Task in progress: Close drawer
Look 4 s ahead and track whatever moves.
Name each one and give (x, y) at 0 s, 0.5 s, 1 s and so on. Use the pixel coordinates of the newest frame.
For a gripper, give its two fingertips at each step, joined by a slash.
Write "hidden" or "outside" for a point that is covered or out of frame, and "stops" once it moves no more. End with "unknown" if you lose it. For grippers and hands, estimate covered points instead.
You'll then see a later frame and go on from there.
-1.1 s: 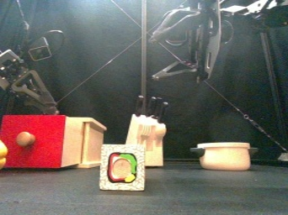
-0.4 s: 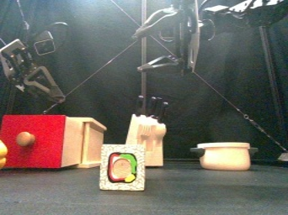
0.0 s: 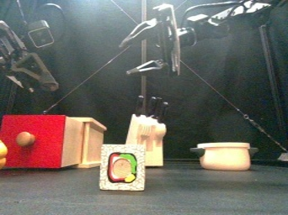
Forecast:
wooden drawer with red front: (41, 141) (41, 141) (41, 141) (41, 141) (43, 141) (46, 141) (49, 141) (53, 142) (55, 142)
robot's left gripper: (56, 87)/(50, 78) (42, 98)/(34, 89) (38, 118)/(32, 110) (38, 120)/(33, 112) (41, 122)/(37, 115) (45, 122)/(42, 116) (55, 120)/(54, 115) (63, 118)/(64, 114) (65, 117)/(66, 113)
robot's right gripper: (123, 42)/(130, 71) (100, 77)/(111, 96) (89, 96)/(98, 108) (99, 120)/(100, 121) (100, 122)/(102, 123) (100, 123)/(101, 124) (99, 124)/(100, 126) stops

